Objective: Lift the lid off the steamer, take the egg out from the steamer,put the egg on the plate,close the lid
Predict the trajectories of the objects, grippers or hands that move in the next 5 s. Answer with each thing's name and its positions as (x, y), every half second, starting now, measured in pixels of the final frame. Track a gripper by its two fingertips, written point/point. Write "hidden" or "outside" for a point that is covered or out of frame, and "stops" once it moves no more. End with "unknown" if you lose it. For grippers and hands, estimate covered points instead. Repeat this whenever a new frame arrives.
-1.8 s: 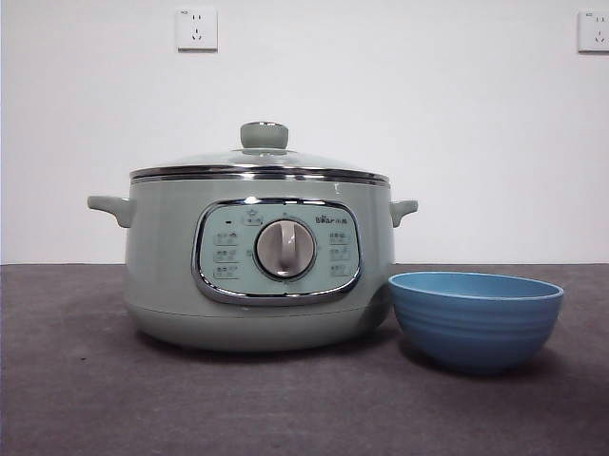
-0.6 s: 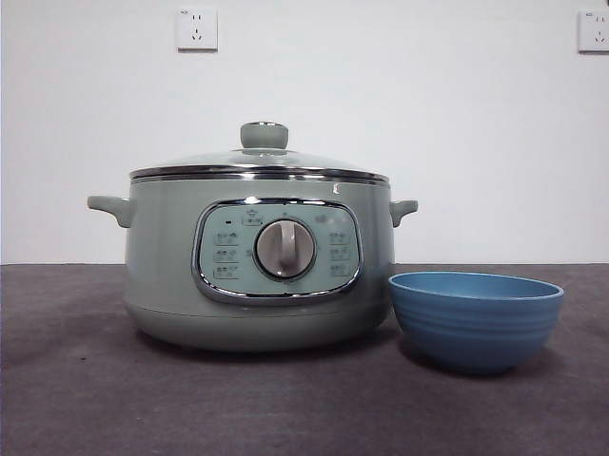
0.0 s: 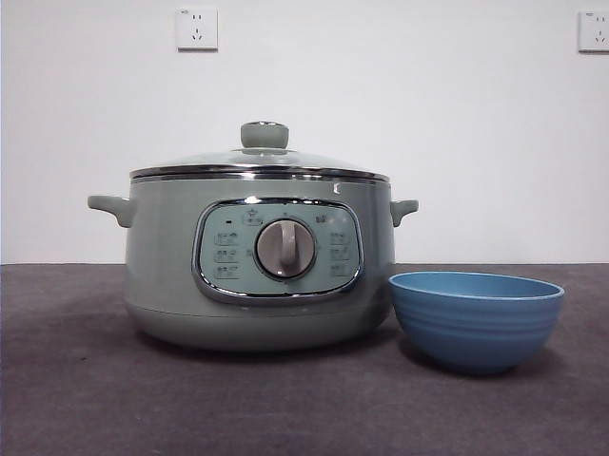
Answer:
glass lid with green knob: (261, 160) (261, 160) (261, 160) (261, 160) (261, 160) (261, 160) (261, 160) (261, 160) (251, 94) hidden hidden
left gripper: outside outside outside (198, 17)/(233, 0) (222, 79)/(266, 60) (239, 139)/(294, 124) (243, 148)/(290, 140) (246, 147)/(288, 142) (230, 70)/(276, 61) outside outside

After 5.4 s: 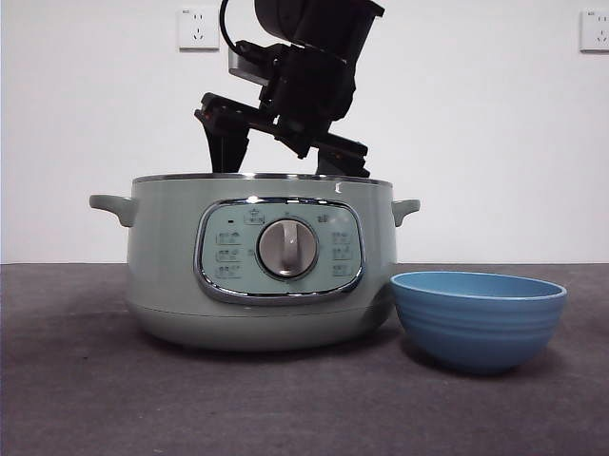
glass lid with green knob: hidden hidden hidden hidden hidden hidden hidden hidden (238, 88) (258, 142) (261, 155)
brown egg: hidden hidden hidden (362, 81) (483, 161) (471, 280) hidden hidden hidden hidden hidden
left gripper: outside outside outside outside outside outside outside outside (221, 57)/(269, 48) (247, 118)/(293, 113) (250, 138)/(294, 134)
right gripper: (223, 211)/(308, 233) (227, 244)/(300, 257) (255, 179)/(305, 190) (330, 88)/(379, 101) (446, 170)/(507, 175) (432, 298)/(490, 299) (425, 319)/(485, 326) (405, 251)/(478, 263) outside outside outside

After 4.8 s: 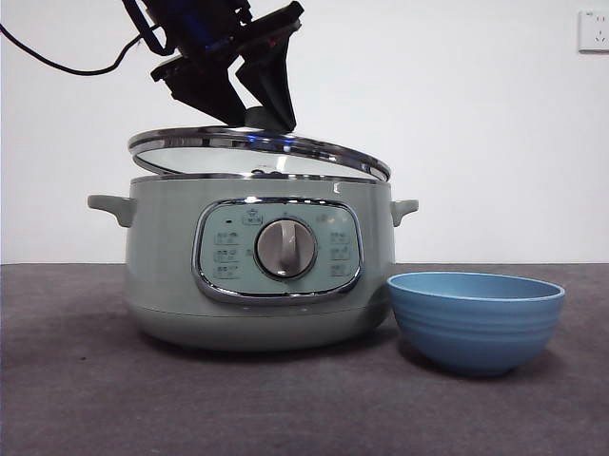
left gripper: (249, 132)/(294, 128) (250, 147)/(294, 142) (243, 143)/(295, 136) (230, 133)/(301, 122) outside outside outside outside outside outside outside

